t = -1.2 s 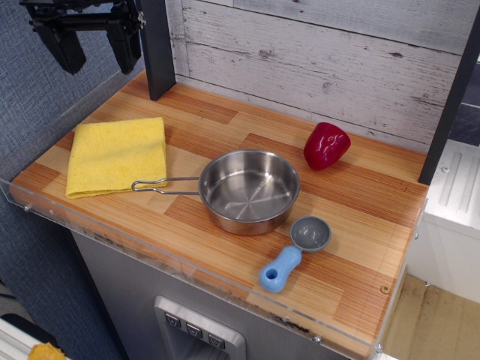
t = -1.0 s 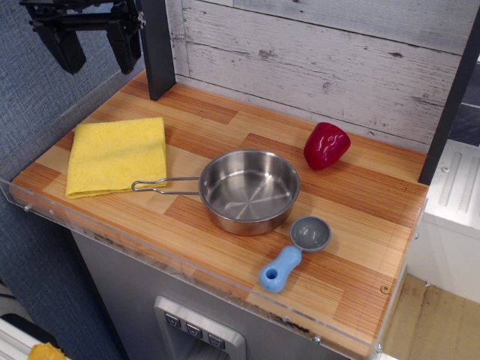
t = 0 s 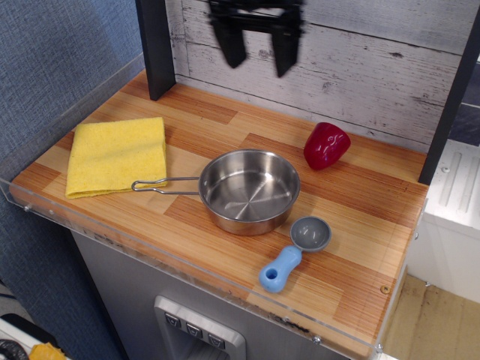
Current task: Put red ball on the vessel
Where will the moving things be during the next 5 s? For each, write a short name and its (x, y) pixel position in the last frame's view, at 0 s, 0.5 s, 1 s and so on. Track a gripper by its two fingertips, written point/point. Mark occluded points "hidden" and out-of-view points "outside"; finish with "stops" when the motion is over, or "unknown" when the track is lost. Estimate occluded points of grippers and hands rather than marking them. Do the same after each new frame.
dark red toy fruit: (326, 146) (326, 146) (326, 146) (326, 146) (326, 146) (326, 145) (322, 145) (321, 143) (323, 139) (317, 127) (290, 111)
black robot gripper: (235, 67)/(282, 76) (281, 83)/(329, 99) (268, 105)/(319, 124) (262, 107)/(313, 124) (270, 126)/(319, 144) (281, 144)/(328, 162) (289, 141)/(336, 158) (293, 142)/(341, 158) (295, 145)/(343, 160) (286, 136)/(338, 149) (257, 123)/(315, 132)

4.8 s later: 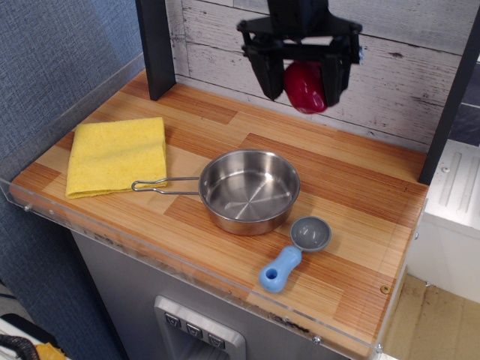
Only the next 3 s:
dark red toy fruit: (306, 86) (266, 149) (248, 175) (243, 176) (243, 184) (250, 170) (262, 142)
black robot gripper: (273, 99)/(331, 106) (234, 158)/(290, 171) (219, 181)/(270, 199) (215, 181)/(263, 200) (215, 188)/(263, 208) (221, 175)/(270, 194) (231, 149)/(283, 166)

